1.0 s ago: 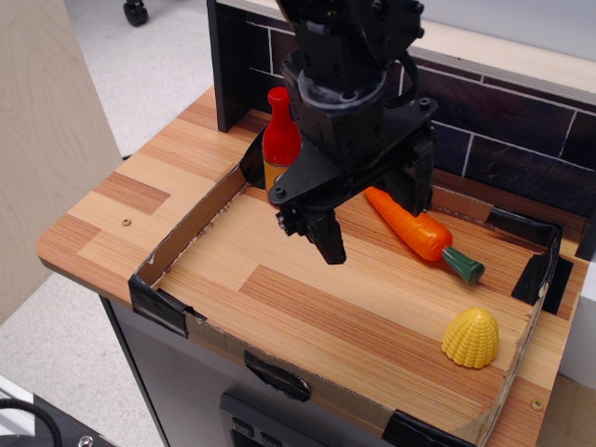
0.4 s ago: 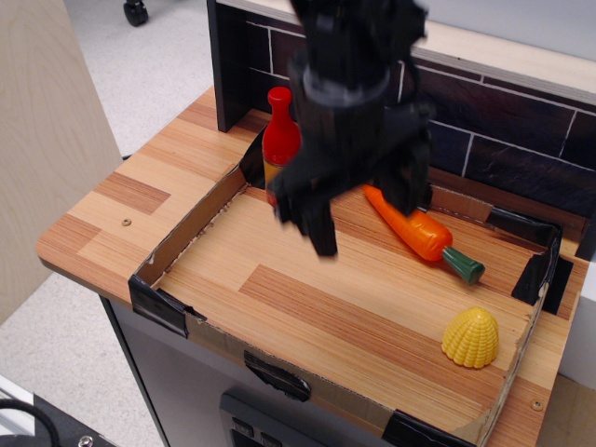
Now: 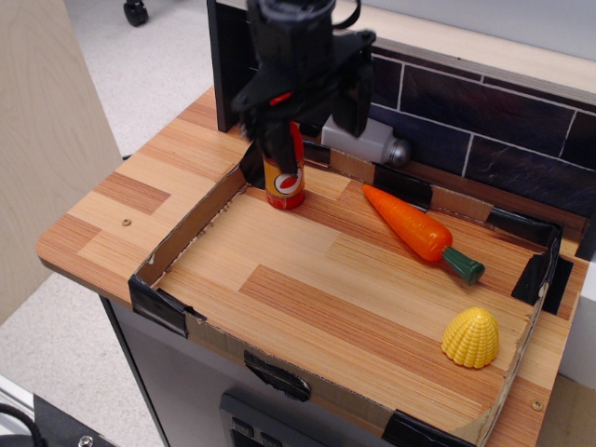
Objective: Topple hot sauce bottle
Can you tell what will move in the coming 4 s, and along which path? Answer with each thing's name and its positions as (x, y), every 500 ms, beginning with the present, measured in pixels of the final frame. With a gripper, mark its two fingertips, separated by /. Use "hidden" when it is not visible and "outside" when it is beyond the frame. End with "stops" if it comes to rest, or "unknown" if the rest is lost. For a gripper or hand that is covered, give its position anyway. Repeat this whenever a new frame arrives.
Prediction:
red hot sauce bottle: (283, 156) (283, 156) (283, 156) (283, 156) (283, 156) (283, 168) (283, 179) (269, 213) (255, 248)
black robot gripper: (287, 171)/(355, 133) (296, 148)/(356, 115) (293, 136)/(352, 106) (279, 127)/(331, 100) (269, 125)/(311, 102) (279, 153)/(314, 134) (289, 182)/(317, 166) (272, 238)/(306, 219) (255, 295)/(295, 273)

